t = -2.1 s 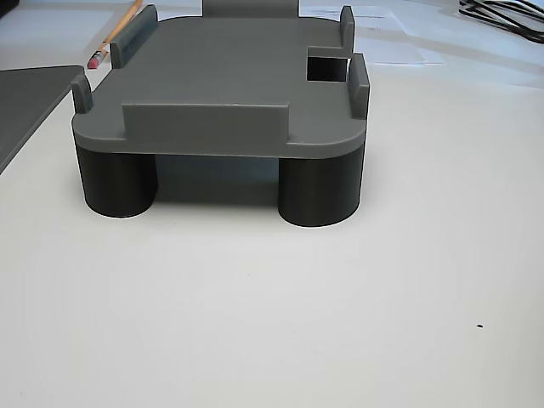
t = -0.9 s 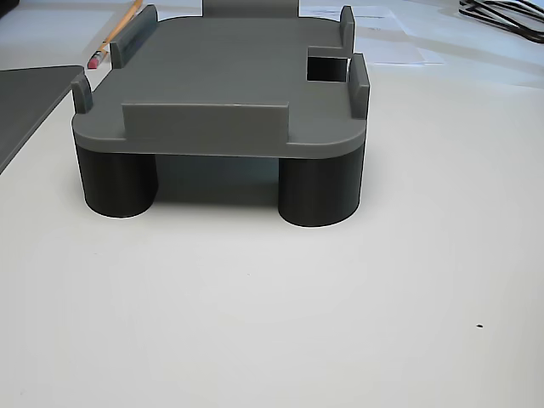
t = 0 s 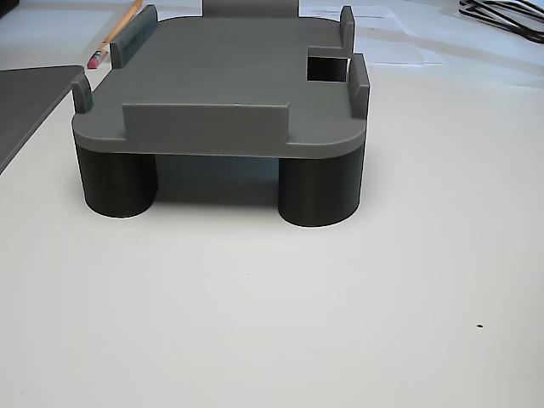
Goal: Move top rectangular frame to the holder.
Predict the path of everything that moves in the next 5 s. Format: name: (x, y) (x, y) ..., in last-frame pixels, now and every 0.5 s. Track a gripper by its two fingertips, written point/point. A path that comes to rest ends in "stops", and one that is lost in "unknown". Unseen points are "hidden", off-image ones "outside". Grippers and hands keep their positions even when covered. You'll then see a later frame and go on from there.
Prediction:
black rectangular frame with tan tape: hidden hidden hidden hidden hidden hidden hidden (245, 3) (236, 20) (233, 33) (233, 44)
black robot gripper: outside outside outside outside outside outside outside (115, 35)/(130, 35) (106, 50)/(122, 50) (102, 62)/(118, 62) (102, 72)/(119, 73)

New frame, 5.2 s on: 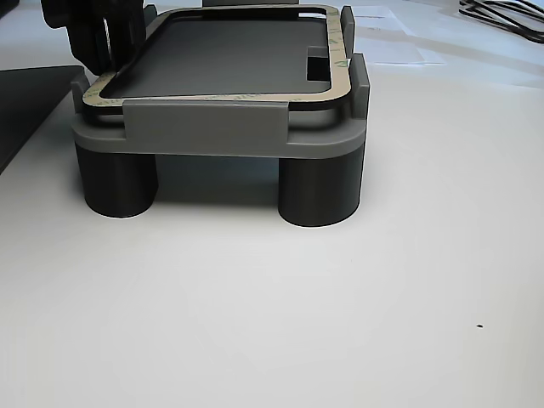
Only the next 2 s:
black rectangular frame with tan tape: (233, 48) (233, 53) (233, 59) stops

